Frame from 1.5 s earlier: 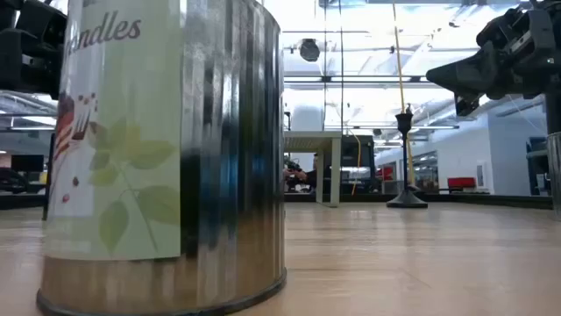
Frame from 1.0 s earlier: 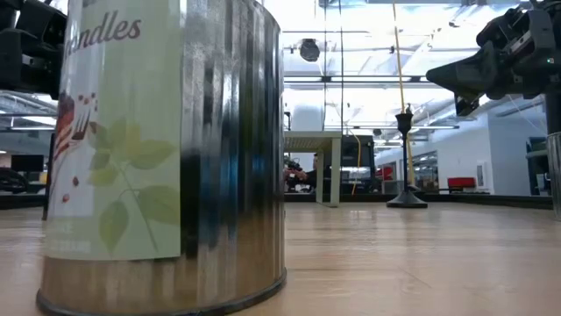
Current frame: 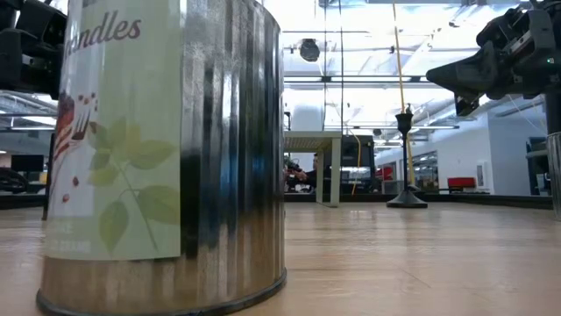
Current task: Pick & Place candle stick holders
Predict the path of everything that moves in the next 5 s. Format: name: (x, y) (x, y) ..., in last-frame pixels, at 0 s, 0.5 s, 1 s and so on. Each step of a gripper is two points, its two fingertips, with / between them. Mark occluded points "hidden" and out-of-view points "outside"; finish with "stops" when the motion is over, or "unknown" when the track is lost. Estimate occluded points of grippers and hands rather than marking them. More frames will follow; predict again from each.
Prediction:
robot's left gripper: (136, 85)/(132, 84) (136, 85)/(132, 84) (136, 85)/(132, 84) (136, 85)/(132, 84) (136, 85)/(132, 84) (136, 85)/(132, 84) (136, 85)/(132, 84) (136, 85)/(132, 84) (136, 85)/(132, 84) (136, 87)/(132, 84) (137, 54)/(133, 51)
robot's right gripper: (432, 79)/(432, 79) (432, 79)/(432, 79) (432, 79)/(432, 79) (432, 79)/(432, 79) (432, 79)/(432, 79) (432, 79)/(432, 79) (432, 79)/(432, 79) (432, 79)/(432, 80) (432, 79)/(432, 79) (426, 73)/(426, 73) (407, 76)/(406, 83)

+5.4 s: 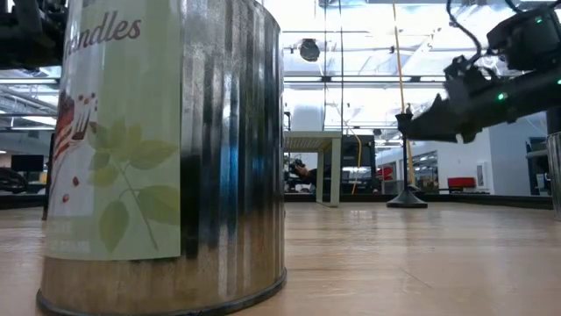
black candlestick holder: (406, 161) (406, 161) (406, 161) (389, 121) (345, 56) (311, 93) (304, 105) (304, 106) (304, 106) (304, 106) hidden
robot's left gripper: (139, 44)/(136, 40) (140, 46)/(138, 42) (140, 47)/(138, 43) (141, 53)/(138, 49) (141, 50)/(138, 47) (140, 47)/(138, 43) (140, 47)/(138, 43) (139, 44)/(136, 39) (141, 55)/(138, 50) (147, 52)/(145, 48) (156, 57)/(153, 49)
robot's right gripper: (405, 135)/(412, 139) (408, 148)/(418, 151) (403, 155)/(408, 156) (383, 103)/(383, 104) (339, 50)/(340, 50) (303, 94)/(303, 94) (301, 104)/(302, 104) (306, 96)/(312, 97) (332, 84)/(332, 93) (290, 111)/(286, 120) (245, 137)/(245, 143)

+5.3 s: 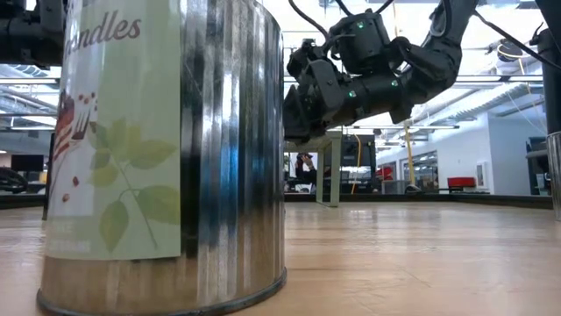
robot's left gripper: (156, 58)/(153, 50) (155, 52)/(153, 43) (155, 43)/(152, 34) (155, 44)/(152, 35) (155, 44)/(152, 36) (155, 48)/(152, 40) (155, 48)/(152, 40) (154, 43)/(148, 31) (150, 34)/(142, 24) (99, 47)/(78, 38) (42, 65)/(12, 52)
robot's right gripper: (245, 133)/(245, 133) (261, 18)/(261, 19) (252, 43)/(253, 43) (259, 93)/(260, 93) (261, 97)/(262, 97) (259, 97)/(265, 98) (252, 94)/(262, 95) (259, 94)/(270, 93) (262, 94)/(273, 90) (258, 84)/(270, 78) (249, 74)/(260, 66)

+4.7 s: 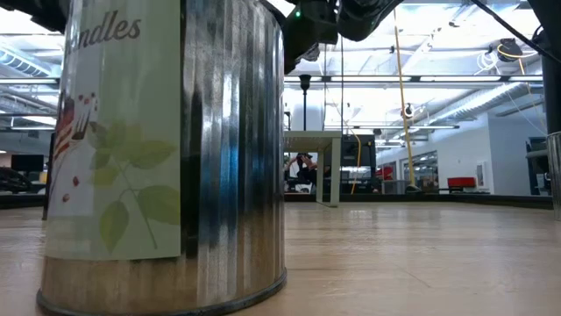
robot's left gripper: (72, 34)/(44, 19) outside outside outside outside outside (196, 9)/(196, 9) (214, 83)/(215, 82) (217, 106)/(217, 106) (219, 110)/(221, 110) (210, 109)/(214, 109)
robot's right gripper: (255, 80)/(267, 73) (249, 74)/(260, 67) (249, 76)/(260, 68) (249, 76)/(260, 68) (249, 76)/(260, 68) (273, 42)/(283, 36) (315, 63)/(321, 69) (317, 68)/(322, 74) (320, 83)/(325, 87) stops

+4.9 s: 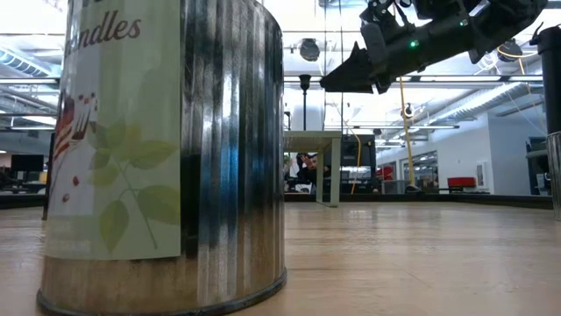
robot's left gripper: (213, 112)/(216, 112) (193, 91)/(196, 88) (159, 77)/(158, 71) (127, 94)/(124, 90) (97, 131)/(91, 128) (85, 135)/(77, 134) (74, 152)/(63, 152) (85, 117)/(85, 117) (164, 66)/(164, 66) (191, 91)/(191, 91) (203, 93)/(202, 93)
robot's right gripper: (321, 84)/(325, 88) (321, 81)/(326, 88) (321, 80)/(326, 88) (320, 79)/(325, 85) (317, 70)/(323, 76) stops

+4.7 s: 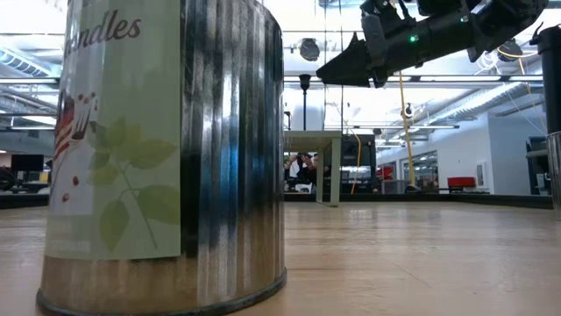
silver candle jar with green label: (164, 151) (164, 151) (164, 151) (164, 151) (164, 151) (164, 151) (165, 151) (175, 150) (230, 163) (228, 181) (229, 182)
robot's left gripper: (192, 94)/(191, 93) (210, 92)/(209, 91) (211, 65)/(209, 65) (192, 31)/(190, 29) (185, 72)/(181, 70) (202, 83)/(188, 71) (203, 87)/(187, 75) (204, 87)/(187, 75) (197, 97)/(180, 87) (192, 99)/(175, 86) (197, 148)/(193, 134)
robot's right gripper: (317, 75)/(323, 80) (317, 76)/(323, 82) (317, 71)/(318, 78) (314, 48)/(308, 64) outside/(300, 26) outside outside/(243, 13) (295, 116)/(265, 114) (287, 143)/(274, 139) (261, 131)/(250, 130) (259, 137)/(252, 128)

